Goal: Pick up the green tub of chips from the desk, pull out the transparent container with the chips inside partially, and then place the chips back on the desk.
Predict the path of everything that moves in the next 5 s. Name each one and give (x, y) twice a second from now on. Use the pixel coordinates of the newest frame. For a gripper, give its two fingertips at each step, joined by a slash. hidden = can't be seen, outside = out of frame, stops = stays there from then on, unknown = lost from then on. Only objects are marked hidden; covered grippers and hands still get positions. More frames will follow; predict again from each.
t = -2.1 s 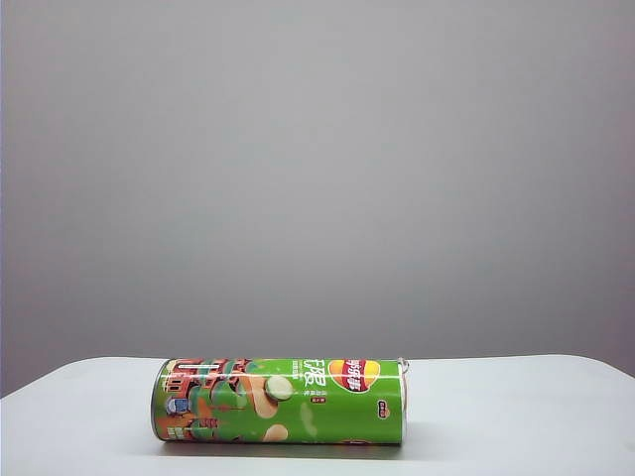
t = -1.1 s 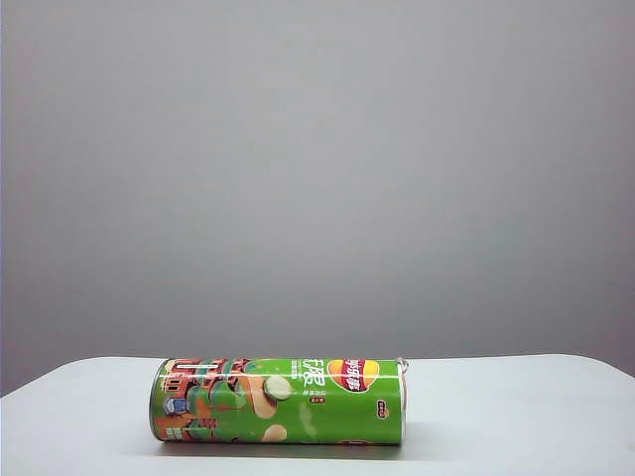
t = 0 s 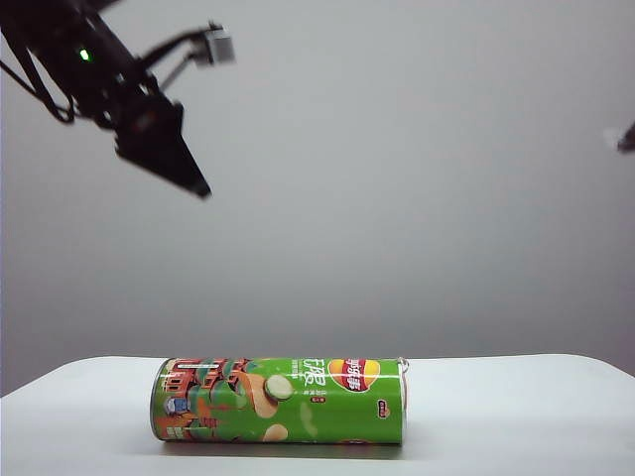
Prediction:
green chips tub: (280, 401) (280, 401) (280, 401) (281, 399) (282, 395) (292, 361) (331, 246) (340, 241) (354, 226) (352, 230) (349, 248)
robot's left gripper: (200, 182)/(207, 191) (247, 316)/(238, 356) (254, 360)/(247, 400) (255, 403)/(247, 446) (251, 407)/(248, 435) (263, 365)/(258, 384) (303, 276)/(298, 290) (306, 276)/(300, 290) (326, 256)/(324, 268) (305, 266)/(303, 279) (309, 293)/(306, 305)
robot's right gripper: (620, 139)/(622, 141) (600, 169)/(602, 170) (599, 217)/(600, 219) (597, 251)/(599, 253) (594, 246)/(596, 248) (572, 205)/(573, 208) (499, 159)/(504, 187) (488, 169)/(495, 199) (482, 179)/(490, 207) stops

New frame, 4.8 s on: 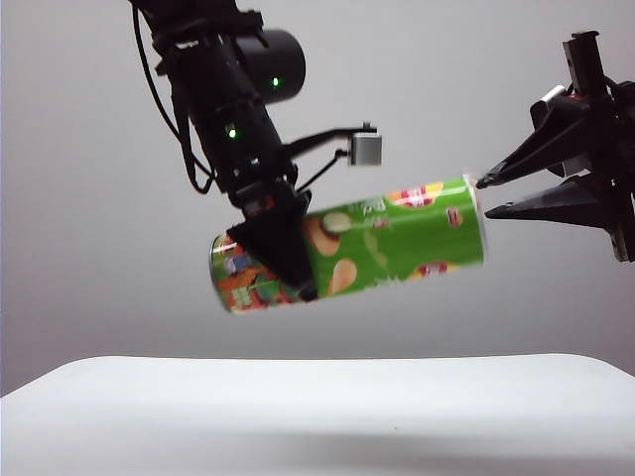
green chips tub: (348, 246) (351, 252) (364, 247) (377, 245) (390, 242) (395, 235) (326, 256) (356, 251) (376, 243) (385, 239) (382, 242)
robot's left gripper: (313, 280)/(310, 293) (316, 288)/(315, 299) (331, 285)/(330, 294) (349, 279)/(349, 290) (353, 279)/(354, 291) (345, 277)/(346, 288) (282, 295)/(281, 302) (321, 289)/(321, 297) (334, 283)/(335, 292) (350, 279)/(351, 289) (347, 280)/(348, 293)
robot's right gripper: (480, 181)/(489, 210) (480, 181)/(489, 209) (481, 184)/(490, 212) (480, 182)/(489, 210) (483, 194)/(485, 198) (500, 189)/(501, 192) (515, 188)/(515, 191) (489, 172)/(496, 199) (486, 173)/(492, 198) (475, 178)/(481, 200) (476, 188)/(477, 192)

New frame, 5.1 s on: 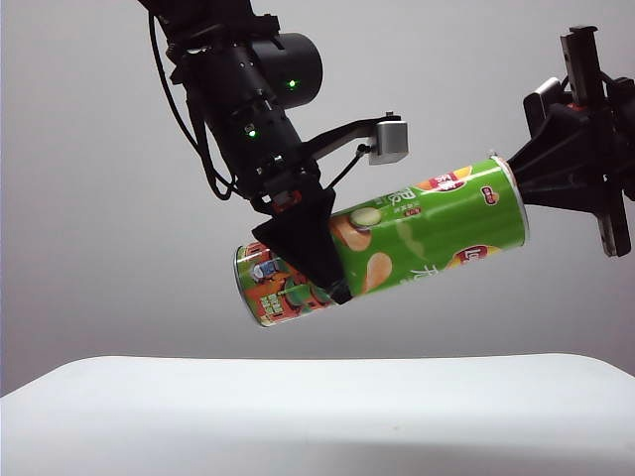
green chips tub: (381, 243) (379, 244) (378, 248) (312, 245) (322, 242) (351, 242) (355, 242) (345, 249) (339, 254) (340, 252) (327, 253)
transparent container with chips: hidden hidden hidden (316, 241) (335, 238) (364, 238) (368, 238) (359, 246) (354, 251) (355, 249) (343, 251)
robot's left gripper: (345, 283)/(346, 294) (336, 285)/(337, 297) (333, 287)/(334, 299) (282, 276)/(286, 285) (295, 277)/(298, 283) (320, 281)/(321, 288) (319, 282)/(320, 289) (310, 291)/(305, 297) (306, 290)/(301, 299) (298, 293)/(292, 301) (292, 290)/(286, 296)
robot's right gripper: (476, 188)/(477, 192) (476, 189)/(477, 193) (480, 198)/(481, 202) (526, 198)/(527, 200) (513, 165)/(520, 193) (491, 158)/(496, 185) (482, 162)/(487, 188) (476, 188)/(481, 205) (473, 200)/(479, 218) (475, 211)/(476, 215) (493, 204)/(494, 208)

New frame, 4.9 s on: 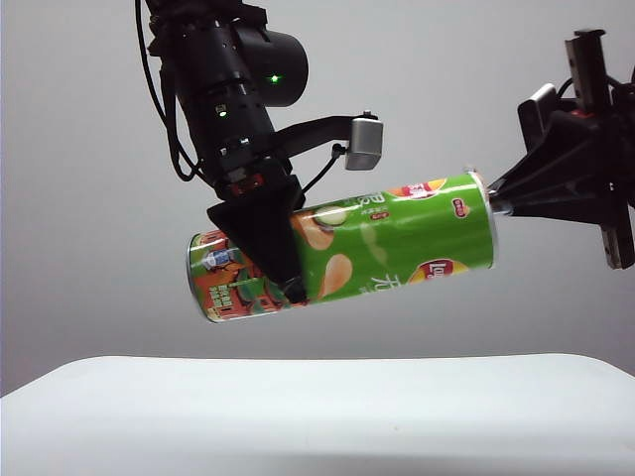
green chips tub: (341, 248) (288, 268) (301, 260) (325, 251) (338, 249) (341, 249) (344, 249) (341, 248) (332, 248) (310, 252) (297, 255)
transparent container with chips: (356, 245) (304, 266) (317, 257) (341, 247) (354, 245) (357, 245) (359, 246) (372, 242) (382, 240) (390, 241) (392, 242)
robot's left gripper: (288, 292)/(282, 298) (251, 305)/(241, 309) (268, 298)/(260, 301) (289, 292)/(283, 292) (309, 291)/(303, 293) (307, 292)/(300, 293) (307, 293)/(299, 292) (300, 293)/(292, 294) (282, 292)/(274, 292) (269, 294)/(261, 293) (265, 294)/(256, 292)
robot's right gripper: (485, 207)/(486, 211) (503, 207)/(504, 209) (476, 186)/(483, 216) (472, 192)/(480, 219) (467, 205)/(469, 211) (467, 206)/(468, 211) (467, 206)/(468, 211) (472, 207)/(474, 212) (508, 203)/(509, 208) (513, 204)/(514, 209) (516, 199)/(519, 210)

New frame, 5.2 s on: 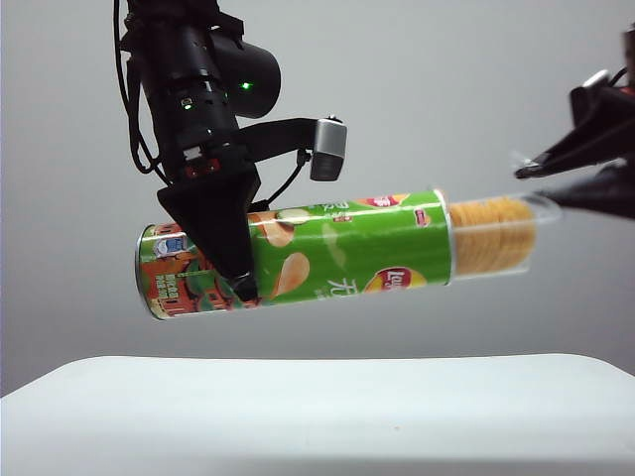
green chips tub: (295, 255) (284, 258) (295, 253) (297, 254) (279, 330) (275, 373) (272, 409) (273, 417) stops
transparent container with chips: (391, 243) (373, 248) (376, 242) (374, 241) (357, 321) (353, 367) (350, 404) (351, 410) stops
robot's left gripper: (261, 295)/(252, 293) (251, 293)/(245, 294) (264, 281)/(264, 288) (263, 284)/(267, 290) (242, 358)/(244, 368) (236, 403)/(238, 415) (230, 437)/(234, 450) (229, 432)/(243, 451) (195, 264)/(209, 289) outside outside
robot's right gripper: (521, 170)/(526, 198) (574, 123)/(580, 149) outside outside outside (626, 105)/outside (621, 107)/outside (616, 110)/outside (623, 110)/outside outside outside

